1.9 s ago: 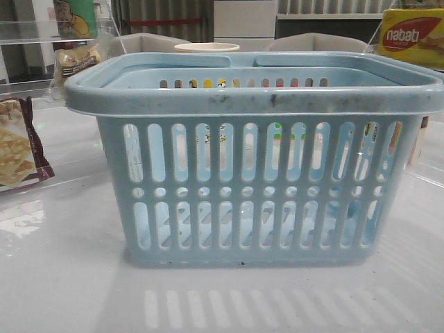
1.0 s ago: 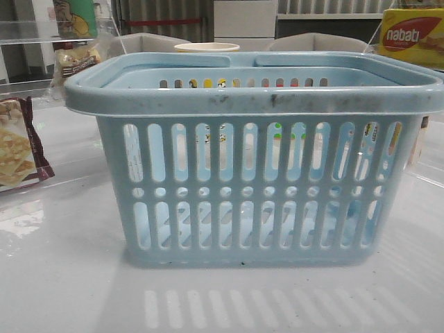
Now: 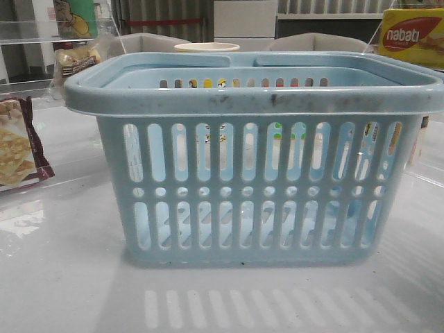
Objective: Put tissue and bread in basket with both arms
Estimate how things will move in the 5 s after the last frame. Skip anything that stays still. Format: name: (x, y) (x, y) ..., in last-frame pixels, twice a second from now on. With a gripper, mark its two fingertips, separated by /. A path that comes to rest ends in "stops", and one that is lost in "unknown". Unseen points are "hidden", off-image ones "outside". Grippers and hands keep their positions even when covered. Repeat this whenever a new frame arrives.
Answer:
black tissue pack: hidden hidden hidden hidden hidden hidden (440, 8) (307, 26) (320, 212) (312, 220) (308, 223)

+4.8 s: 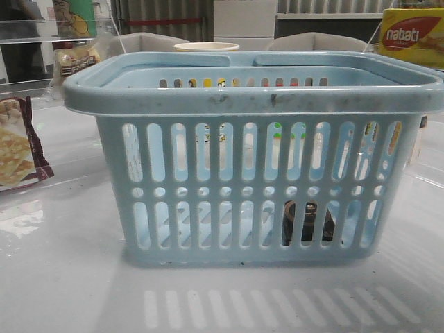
bread in clear wrapper: (78, 68) (78, 68) (78, 67) (76, 60) (74, 54) (124, 94) (188, 146) (231, 190) (232, 196) stops
robot's left gripper: outside outside outside/(36, 20) (46, 61)/(79, 66) (63, 58)/(71, 59) outside outside outside outside outside outside

